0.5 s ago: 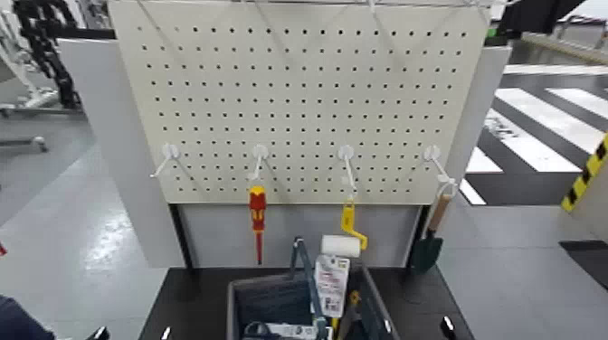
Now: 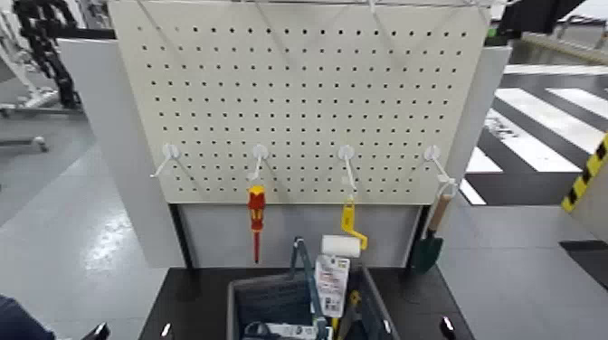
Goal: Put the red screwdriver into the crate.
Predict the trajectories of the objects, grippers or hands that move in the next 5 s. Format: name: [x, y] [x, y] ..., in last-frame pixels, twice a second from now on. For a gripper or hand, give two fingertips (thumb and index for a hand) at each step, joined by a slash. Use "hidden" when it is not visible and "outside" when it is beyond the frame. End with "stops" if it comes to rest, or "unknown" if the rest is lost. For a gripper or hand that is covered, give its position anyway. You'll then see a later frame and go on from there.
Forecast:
robot's left gripper: [106, 332]/[169, 332] [125, 308]/[182, 314] [149, 279]/[201, 290] [174, 252]/[220, 266] [203, 227]/[244, 245] [223, 213]/[261, 234] [234, 206]/[270, 228] [250, 202]/[272, 215] [259, 206]/[268, 212] [257, 205]/[266, 211] [253, 207]/[263, 212]

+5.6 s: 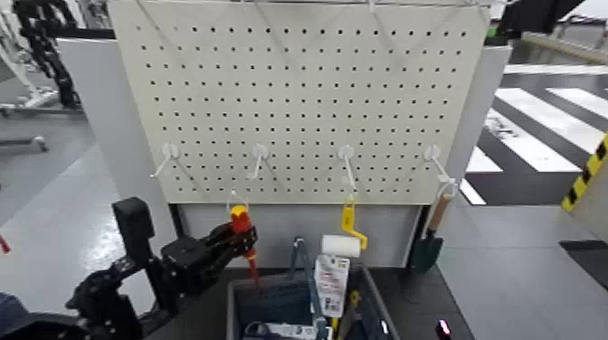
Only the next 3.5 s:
red and yellow screwdriver: [245, 242] [255, 274] [272, 297] [289, 309] [304, 318] stops
orange device with red strap: [3, 244] [5, 230] [15, 226] [28, 227] [40, 223] [49, 218] [68, 208] [71, 200]
hand on the left: outside outside [12, 221]/[27, 217] [22, 219]/[35, 215] [38, 216]/[50, 213] [48, 211]/[61, 209] [65, 200]/[77, 199] [70, 194]/[80, 191]
robot's left gripper: [242, 229]/[252, 233] [251, 261]/[260, 264] [270, 283]/[277, 287] [282, 298]/[290, 300] [263, 287]/[285, 295] [238, 256]/[271, 273] [195, 260]/[244, 273] [167, 296]/[223, 305]

